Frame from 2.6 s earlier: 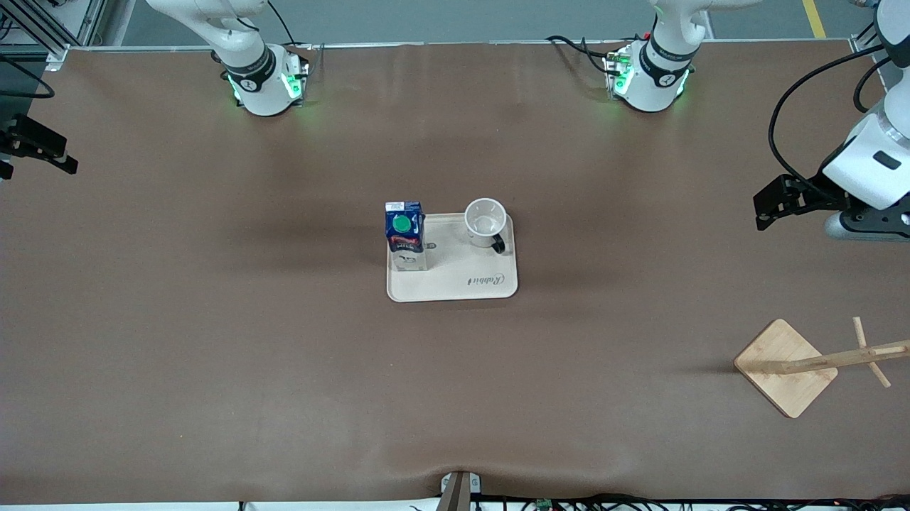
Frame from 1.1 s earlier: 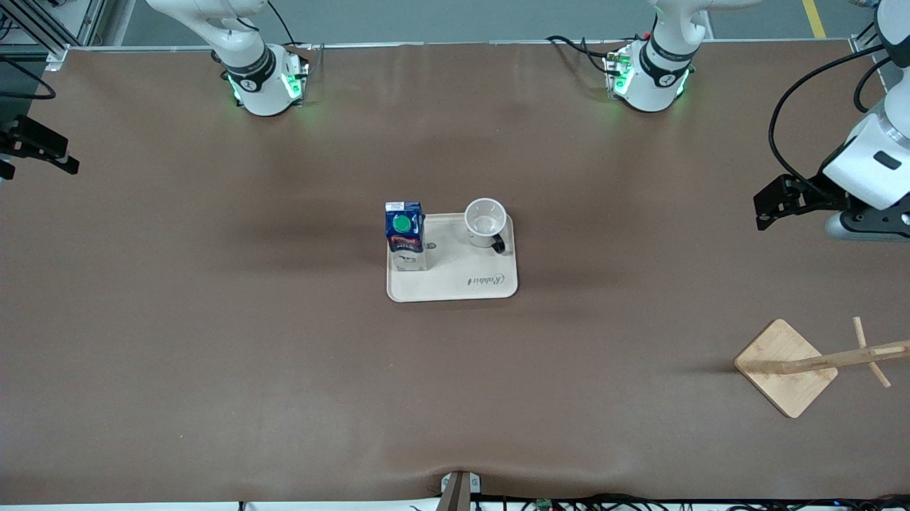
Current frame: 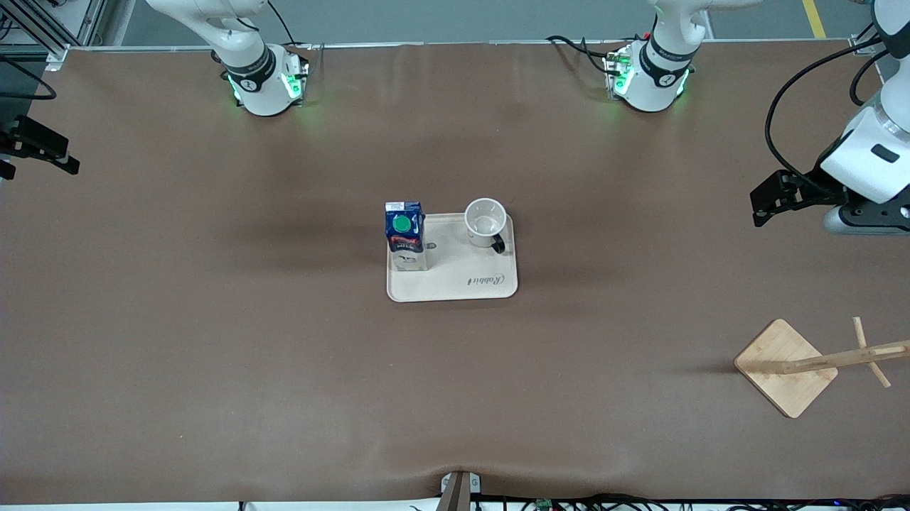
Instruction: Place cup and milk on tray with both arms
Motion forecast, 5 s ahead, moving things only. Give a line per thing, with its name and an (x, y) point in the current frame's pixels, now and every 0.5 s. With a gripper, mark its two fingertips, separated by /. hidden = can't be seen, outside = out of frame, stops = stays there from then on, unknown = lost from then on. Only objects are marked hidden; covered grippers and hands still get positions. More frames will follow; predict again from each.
robot's left gripper: (758, 221)/(823, 223) (758, 221)/(822, 223) (758, 221)/(822, 223) (758, 221)/(823, 223) (758, 221)/(823, 222) (755, 220)/(820, 222) (751, 219)/(816, 222) (751, 214)/(815, 216) (753, 214)/(817, 215) (744, 206)/(808, 205) (760, 194)/(824, 190)

